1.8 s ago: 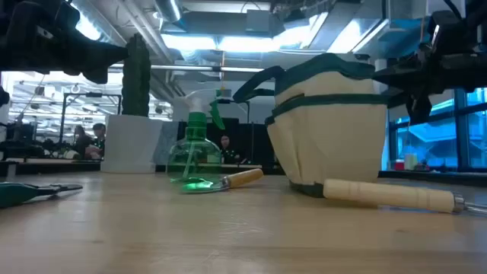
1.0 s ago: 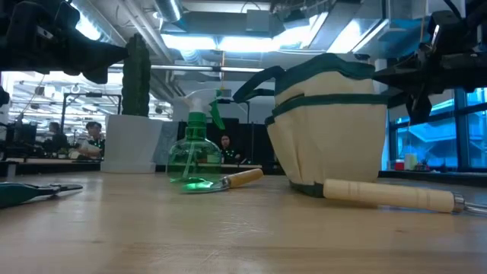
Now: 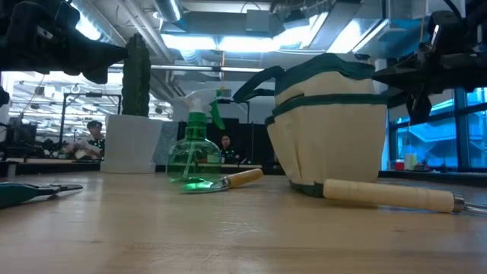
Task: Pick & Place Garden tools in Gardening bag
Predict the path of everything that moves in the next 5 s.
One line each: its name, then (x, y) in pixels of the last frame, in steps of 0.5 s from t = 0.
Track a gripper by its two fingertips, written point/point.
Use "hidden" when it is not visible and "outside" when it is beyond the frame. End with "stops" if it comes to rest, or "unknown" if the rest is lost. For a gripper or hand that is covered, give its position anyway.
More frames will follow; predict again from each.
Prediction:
robot's left gripper: (128, 52)/(127, 52) (132, 36)/(132, 36) outside (125, 6)/(125, 6) (123, 2)/(123, 1) outside outside outside outside outside outside
robot's right gripper: (373, 74)/(373, 74) (382, 40)/(382, 40) outside outside outside outside outside outside outside/(484, 95) (456, 151)/(433, 153) (446, 193)/(430, 184)

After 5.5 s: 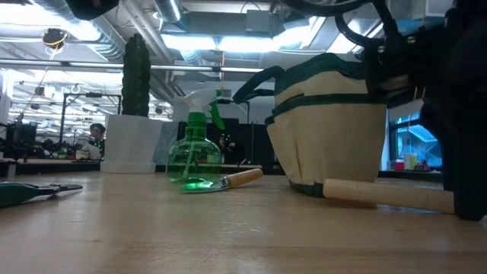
robot's right gripper: (466, 224)/(457, 216) outside outside outside outside outside outside outside outside outside outside

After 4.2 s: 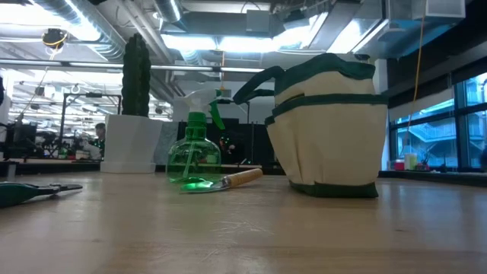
wooden-handled hand rake: hidden hidden hidden hidden hidden hidden hidden (228, 5) (228, 2) (236, 3) (259, 13)
robot's left gripper: outside outside outside outside outside outside outside outside outside outside (279, 17)/(280, 9)

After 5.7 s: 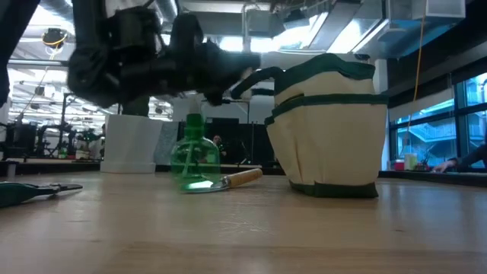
wooden-handled hand rake: (247, 53) (245, 45) (243, 37) (266, 56) (277, 65) (275, 80) (267, 87) (270, 77) (277, 82) (276, 87) (269, 91)
beige canvas gardening bag with green trim: (327, 127) (327, 127) (327, 127) (331, 127) (336, 127) (340, 126) (343, 126) (345, 126) (346, 126) (346, 126) (341, 126)
robot's left gripper: (260, 60)/(259, 56) (269, 28)/(269, 22) (255, 51)/(258, 47) (284, 64)/(288, 59) (289, 81)/(293, 76) (288, 85)/(295, 75) (293, 78)/(300, 67) (300, 68)/(305, 62) (306, 62)/(309, 58) (306, 66)/(314, 49) (295, 82)/(313, 51)

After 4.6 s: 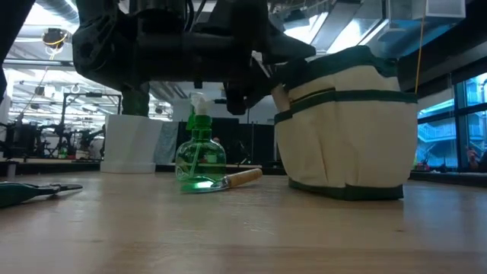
wooden-handled hand rake: (275, 88) (267, 91) (256, 104) (257, 94) (256, 100) (258, 93) (267, 89) (278, 88) (286, 83) stops
beige canvas gardening bag with green trim: (346, 126) (339, 126) (327, 126) (325, 126) (324, 126) (325, 125) (334, 124) (345, 123) (352, 122) (349, 120) (348, 118)
robot's left gripper: (304, 70)/(313, 51) (295, 80)/(313, 47) (273, 91)/(297, 65) (270, 78)/(300, 56) (265, 99)/(298, 79) (272, 88)/(302, 63) (318, 104)/(345, 77) (313, 73)/(340, 43) (305, 83)/(329, 64) (325, 78)/(345, 58) (322, 77)/(335, 65)

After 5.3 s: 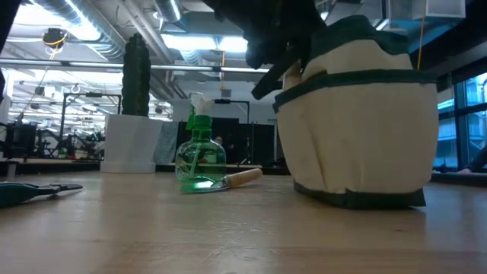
wooden-handled hand rake: (293, 67) (302, 47) (312, 27) (320, 11) hidden hidden hidden hidden hidden hidden hidden
beige canvas gardening bag with green trim: (356, 116) (358, 113) (360, 111) (361, 109) stops
robot's left gripper: (327, 66)/(341, 54) (321, 62)/(335, 50) (342, 17)/(350, 8) outside outside (367, 33)/(377, 27) (348, 39)/(362, 31) (338, 32)/(373, 8) outside (174, 46)/(193, 37) (147, 83)/(162, 76)

